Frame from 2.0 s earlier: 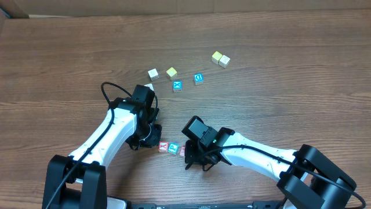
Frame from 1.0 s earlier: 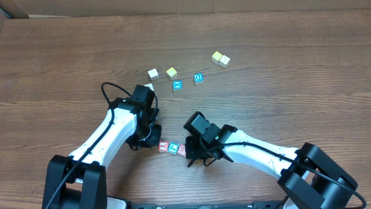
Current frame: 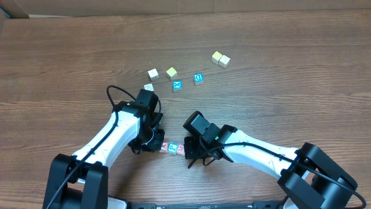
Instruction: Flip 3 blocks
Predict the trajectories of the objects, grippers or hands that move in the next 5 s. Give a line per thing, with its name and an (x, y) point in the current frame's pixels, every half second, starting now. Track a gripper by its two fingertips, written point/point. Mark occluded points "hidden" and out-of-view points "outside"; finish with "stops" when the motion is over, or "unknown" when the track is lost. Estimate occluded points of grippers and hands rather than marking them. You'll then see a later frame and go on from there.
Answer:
robot's right gripper: (189, 152)/(189, 152) (189, 152)/(189, 152) (189, 152)/(189, 152) (189, 152)/(189, 152) (189, 152)/(189, 152) (189, 152)/(189, 152) (189, 153)/(189, 153) (190, 154)/(190, 154) (193, 148)/(193, 148) (191, 137)/(191, 137) (188, 139)/(188, 139)

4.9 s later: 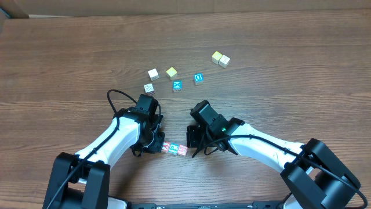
robot's left gripper: (156, 149)/(156, 149) (156, 149)/(156, 149) (156, 149)/(156, 149) (156, 149)/(156, 149) (156, 149)/(156, 149) (156, 149)/(156, 149) (146, 147)/(149, 147) (145, 146)/(146, 146) (154, 141)/(154, 141) (158, 141)/(158, 141) (159, 141)/(159, 141)
robot's right gripper: (188, 139)/(188, 139) (186, 141)/(186, 141) (186, 142)/(186, 142) (185, 144)/(185, 144) (184, 145)/(184, 145) (206, 121)/(206, 121) (213, 130)/(213, 130) (206, 145)/(206, 145) (193, 161)/(193, 161) (193, 158)/(193, 158) (191, 156)/(191, 156)

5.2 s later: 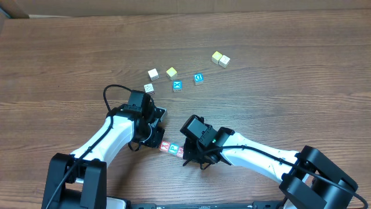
red M block: (181, 153) (181, 153) (181, 153) (181, 153) (181, 153) (182, 152) (183, 151) (183, 150) (183, 148) (184, 146) (184, 144)
robot's left gripper: (159, 141)/(159, 141) (159, 142)/(159, 142) (159, 143)/(159, 143) (160, 144)/(160, 144) (160, 145)/(160, 145) (161, 146)/(161, 146) (161, 146)/(161, 146) (161, 146)/(161, 146) (161, 148)/(161, 148) stops
robot's right gripper: (190, 155)/(190, 155) (189, 155)/(189, 155) (188, 156)/(188, 156) (188, 156)/(188, 156) (188, 155)/(188, 155) (188, 155)/(188, 155) (189, 153)/(189, 153) (189, 151)/(189, 151) (190, 148)/(190, 148) (189, 146)/(190, 146) (189, 143)/(189, 143)

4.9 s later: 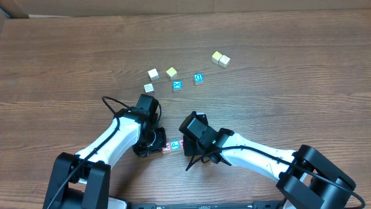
red M block: (184, 144) (184, 143) (184, 143) (184, 142) (186, 139) (185, 138) (183, 137) stops
robot's left gripper: (161, 149)/(161, 149) (162, 151)/(162, 151) (163, 153)/(163, 153) (163, 154)/(163, 154) (168, 156)/(168, 156) stops
robot's right gripper: (189, 144)/(189, 144) (190, 143)/(190, 143) (190, 142)/(190, 142) (189, 141)/(189, 141) (191, 137)/(191, 137) (189, 134)/(189, 134) (188, 134)/(189, 134) (188, 134)/(188, 134) (189, 132)/(189, 132) stops

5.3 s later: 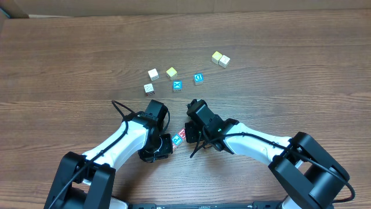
robot's right gripper: (189, 129)/(189, 129) (190, 127)/(190, 127) (190, 127)/(190, 127) (190, 127)/(190, 127) (190, 128)/(190, 128) (190, 128)/(190, 128) (194, 122)/(194, 122) (193, 122)/(193, 122) (191, 119)/(191, 119) (189, 119)/(189, 119) (187, 121)/(187, 121)

